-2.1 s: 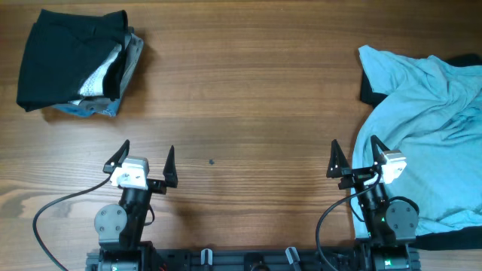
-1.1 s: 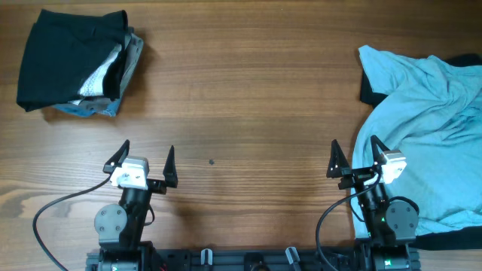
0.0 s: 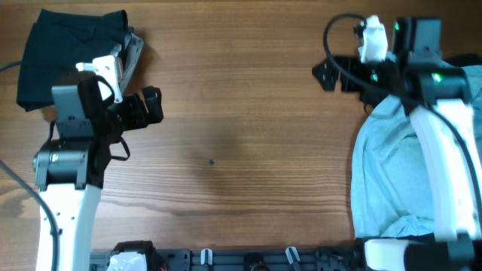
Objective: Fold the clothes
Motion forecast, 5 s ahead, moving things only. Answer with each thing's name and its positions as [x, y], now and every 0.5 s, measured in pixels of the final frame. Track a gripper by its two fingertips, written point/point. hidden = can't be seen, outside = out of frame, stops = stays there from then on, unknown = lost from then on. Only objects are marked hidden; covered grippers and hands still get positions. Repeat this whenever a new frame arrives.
robot's left gripper: [117, 99]/[158, 93] [123, 104]/[163, 98] [127, 105]/[162, 99] [127, 105]/[164, 99] [127, 105]/[165, 99] [128, 106]/[166, 99] [135, 105]/[172, 100] stops
robot's right gripper: [312, 74]/[347, 73] [351, 47]/[378, 56] [364, 58]/[378, 64] [396, 34]/[401, 36] [369, 31]/[400, 38] [373, 66]/[394, 76] [386, 44]/[405, 51] [379, 55]/[405, 66] [389, 71]/[390, 71] [377, 63]/[407, 72] [390, 64]/[390, 64]

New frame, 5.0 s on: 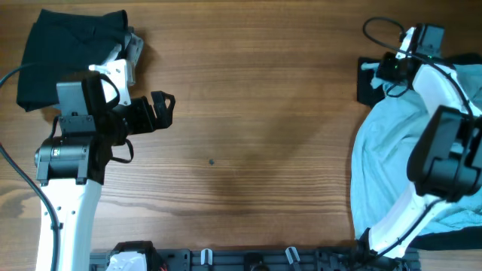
light blue t-shirt: [426, 146] [368, 143] [289, 156] [279, 155] [266, 149] [259, 147] [236, 129] [217, 116] [219, 113] [227, 109] [228, 108]
robot's left gripper: [135, 104]/[172, 100] [110, 97]/[154, 97] [107, 99]/[151, 99] [230, 91]/[240, 94] [204, 85]/[207, 85] [181, 76]/[189, 77] [222, 81]/[226, 83] [177, 56]/[189, 55] [161, 50]/[185, 51] [154, 89]/[177, 89] [130, 97]/[164, 97]
robot's right gripper: [388, 68]/[389, 68] [273, 52]/[274, 52] [251, 82]/[281, 72] [299, 79]/[332, 79] [301, 88]/[333, 88] [324, 80]/[352, 92] [329, 79]/[360, 91] [326, 91]/[339, 95] [321, 89]/[321, 89] [352, 59]/[369, 69] [320, 99]/[341, 104]

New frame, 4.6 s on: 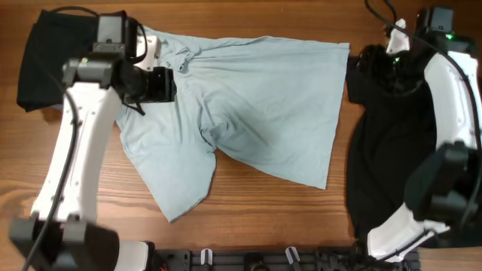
robot's left gripper: [151, 91]/[175, 90] [129, 106]/[164, 105] [126, 112]/[166, 110] [123, 124]/[166, 118] [117, 162]/[146, 146] [133, 179]/[154, 164] [133, 175]/[149, 163] [135, 175]/[135, 175] [126, 178]/[141, 161] [140, 165]/[161, 151] [144, 163]/[159, 154]
robot's right gripper: [347, 70]/[366, 80] [324, 97]/[347, 105] [325, 97]/[338, 103] [355, 54]/[377, 66] [350, 121]/[368, 132] [369, 160]/[375, 165] [390, 126]/[406, 145] [352, 129]/[372, 144] [352, 146]/[355, 149] [356, 149]/[357, 149] [363, 162]/[363, 162]

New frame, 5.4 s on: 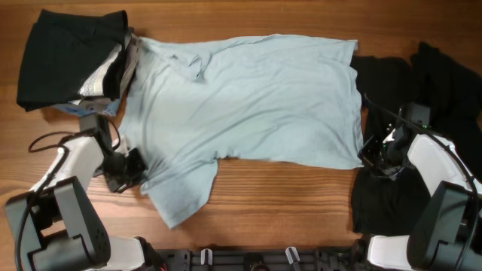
light blue t-shirt: [231, 111] [229, 127] [229, 128] [229, 128] [229, 128] [229, 128] [229, 128] [229, 128] [232, 127] [254, 125] [270, 127]
robot's left gripper: [147, 178]/[147, 178] [111, 191]/[125, 178] [93, 137]/[110, 125] [92, 155]/[107, 144] [104, 153]/[110, 149] [106, 151]/[106, 151] [105, 150]/[105, 150] [105, 150]/[105, 150] [106, 147]/[106, 147] [28, 117]/[28, 117] [164, 150]/[179, 142]
robot's right gripper: [363, 163]/[364, 163] [362, 160]/[372, 168] [363, 113]/[380, 125] [360, 113]/[376, 125] [360, 113]/[376, 125] [363, 130]/[374, 138] [347, 116]/[360, 121] [338, 117]/[356, 121] [348, 125]/[349, 125] [430, 79]/[430, 79] [427, 81]/[427, 81]

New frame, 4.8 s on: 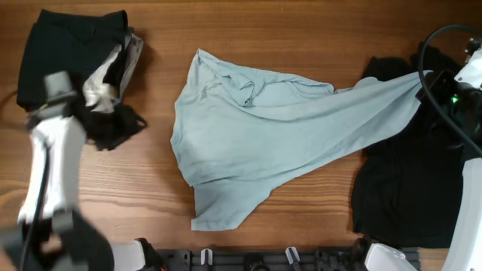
light blue t-shirt: [270, 127] [270, 127] [271, 127] [254, 116] [233, 137] [247, 140] [259, 133] [258, 125] [258, 125] [255, 124] [252, 123]
robot's left gripper: [127, 134]/[143, 124] [171, 151]/[183, 147] [183, 150]/[184, 150] [125, 117]/[125, 117] [29, 110]/[29, 110] [15, 111]/[15, 111] [140, 52]/[142, 52] [121, 81]/[146, 75] [161, 181]/[175, 174] [143, 170]/[143, 170] [132, 163]/[135, 160]
robot's right gripper: [427, 81]/[428, 81] [426, 81]/[426, 81] [426, 81]/[426, 81] [428, 77]/[429, 77] [432, 120]/[432, 120] [452, 141]/[455, 143] [394, 81]/[395, 82] [396, 71]/[420, 85] [370, 117]/[391, 134] [368, 130]/[390, 148] [350, 179]/[351, 181]

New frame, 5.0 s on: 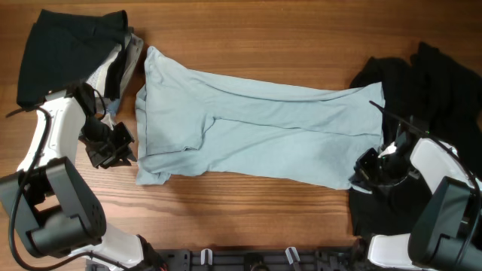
light blue t-shirt: [252, 123] [251, 121] [251, 121] [250, 120] [249, 119] [250, 119] [252, 117] [252, 112] [252, 107] [255, 108] [256, 108]
robot's left gripper: [132, 163]/[135, 160] [128, 172]/[141, 163] [154, 184]/[154, 184] [136, 174]/[155, 163] [145, 186]/[145, 186] [132, 136]/[132, 135] [161, 179]/[175, 171] [141, 164]/[141, 164] [151, 106]/[151, 106] [166, 82]/[167, 82] [151, 125]/[171, 122]
robot's right gripper: [350, 179]/[351, 181] [351, 152]/[351, 152] [352, 150]/[352, 150] [356, 146]/[356, 147] [358, 149]/[358, 149] [373, 142]/[373, 142] [371, 140]/[371, 140] [367, 154]/[367, 154] [374, 125]/[374, 125] [375, 113]/[382, 121] [366, 130]/[379, 140]

